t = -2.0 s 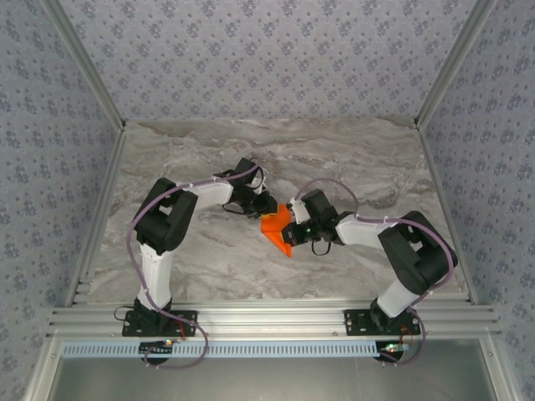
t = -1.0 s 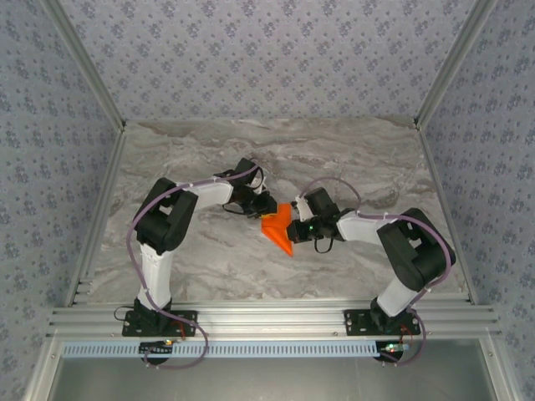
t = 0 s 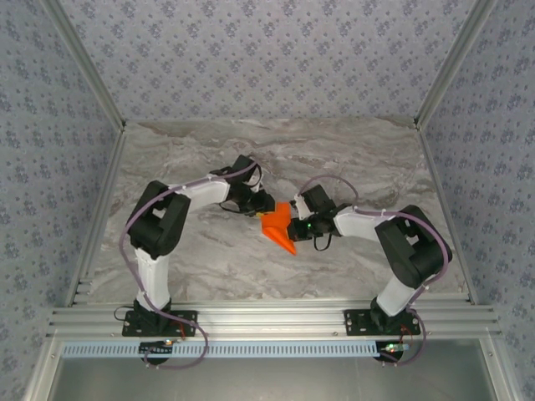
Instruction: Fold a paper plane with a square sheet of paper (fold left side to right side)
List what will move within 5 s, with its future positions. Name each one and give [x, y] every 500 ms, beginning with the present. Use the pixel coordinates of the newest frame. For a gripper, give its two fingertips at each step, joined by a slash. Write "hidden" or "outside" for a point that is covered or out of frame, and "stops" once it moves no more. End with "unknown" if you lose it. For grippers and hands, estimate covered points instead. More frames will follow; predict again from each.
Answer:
robot's left gripper: [267, 213]/[273, 211] [274, 227]/[278, 226] [277, 233]/[281, 232] [274, 237]/[278, 236] stops
robot's right gripper: [289, 235]/[289, 235] [288, 235]/[289, 235] [288, 235]/[288, 235] [288, 236]/[289, 235] [286, 225]/[295, 224] [280, 248]/[285, 247] [280, 250]/[286, 250] [283, 252]/[288, 252] [288, 258]/[293, 258] [291, 255]/[292, 255] [291, 255]/[291, 255]

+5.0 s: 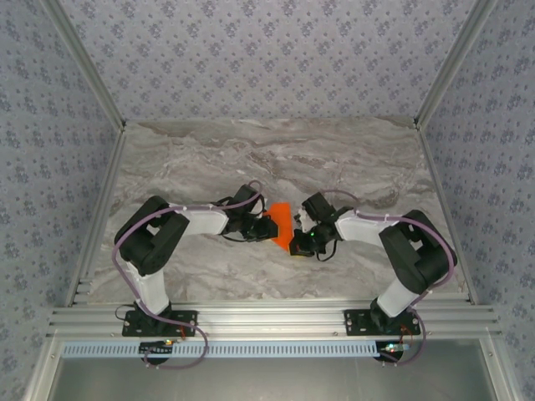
robot's left gripper: [274, 237]/[277, 236] [279, 239]/[283, 239] [284, 249]/[287, 248] [284, 246]/[287, 246] [283, 246]/[286, 246] [270, 235]/[273, 235] [258, 226]/[261, 226] [245, 225]/[256, 221] [265, 232]/[273, 227] [269, 228]/[275, 224] [272, 223]/[279, 218]
robot's right gripper: [291, 255]/[291, 255] [292, 255]/[292, 255] [292, 255]/[292, 255] [292, 255]/[292, 255] [292, 255]/[293, 255] [292, 255]/[293, 255] [292, 255]/[293, 255] [297, 241]/[308, 240] [291, 247]/[305, 242] [283, 249]/[297, 241] [281, 245]/[292, 238]

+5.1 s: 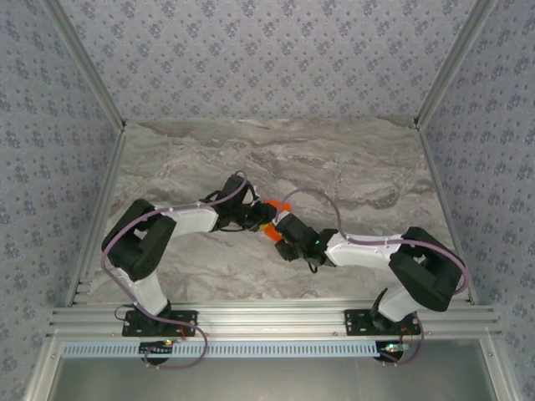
robot's left gripper: [272, 223]/[279, 219] [271, 223]/[278, 218] [259, 219]/[269, 213] [261, 230]/[269, 226] [269, 227]/[276, 222] stops
robot's right gripper: [282, 245]/[292, 238] [287, 243]/[290, 241] [285, 243]/[286, 243] [283, 242]/[283, 242] [282, 242]/[282, 242] [282, 242]/[284, 242] [285, 230]/[291, 232] [280, 226]/[284, 227] [286, 228]/[286, 228] stops

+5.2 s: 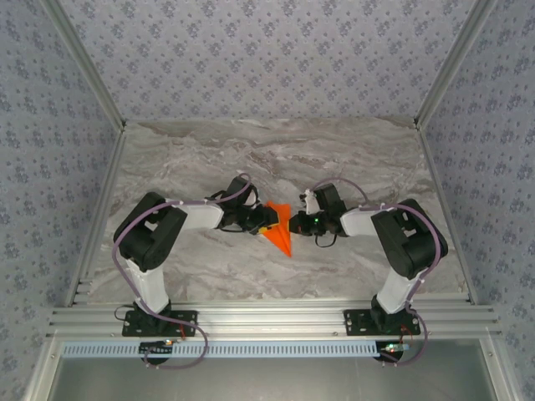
robot's left gripper: [270, 228]/[278, 223] [270, 228]/[278, 223] [272, 222]/[279, 218] [282, 219]/[287, 217] [279, 223]/[284, 220] stops
robot's right gripper: [287, 228]/[288, 228] [288, 228]/[289, 228] [288, 229]/[288, 229] [287, 229]/[288, 229] [287, 229]/[288, 229] [289, 221]/[294, 222] [276, 240]/[279, 241] [279, 245]/[282, 246] [279, 247]/[282, 247] stops

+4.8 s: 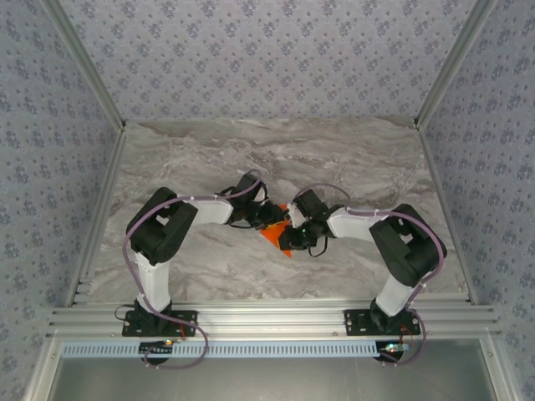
robot's left gripper: [279, 223]/[283, 220] [279, 223]/[283, 221] [279, 223]/[283, 221] [279, 224]/[283, 221] [279, 224]/[283, 221] [279, 224]/[283, 221] [279, 223]/[284, 221] [277, 226]/[280, 224] [285, 235]/[287, 234] [284, 236]/[286, 236] [279, 227]/[281, 227]
robot's right gripper: [280, 249]/[283, 249] [282, 252]/[285, 252] [284, 254]/[287, 253] [286, 256]/[289, 256] [291, 262]/[294, 262] [287, 248]/[290, 248] stops

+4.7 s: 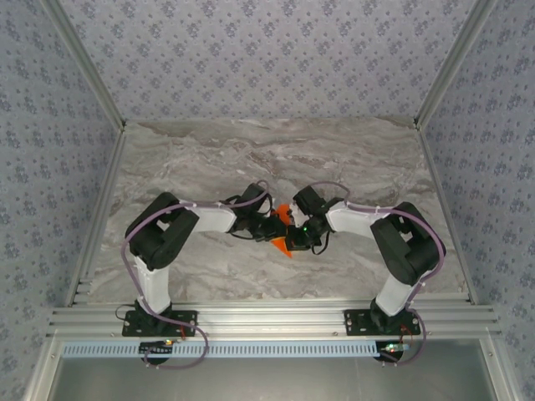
orange paper: [276, 225] [276, 225] [276, 225] [276, 225] [276, 224] [277, 224] [276, 214] [274, 203] [277, 202] stops
robot's left gripper: [283, 235]/[285, 235] [277, 222]/[279, 221] [267, 204]/[270, 203] [261, 196]/[265, 194] [250, 204]/[259, 200] [268, 216]/[276, 212] [279, 210]/[279, 210] [276, 184]/[276, 184] [283, 187]/[283, 187] stops
robot's right gripper: [289, 251]/[289, 251] [288, 251]/[289, 251] [288, 250]/[288, 250] [287, 250]/[287, 250] [287, 238]/[301, 236] [299, 240]/[317, 238] [298, 238]/[318, 240] [296, 224]/[303, 228] [280, 221]/[284, 224] [283, 221]/[288, 224] [276, 224]/[277, 224]

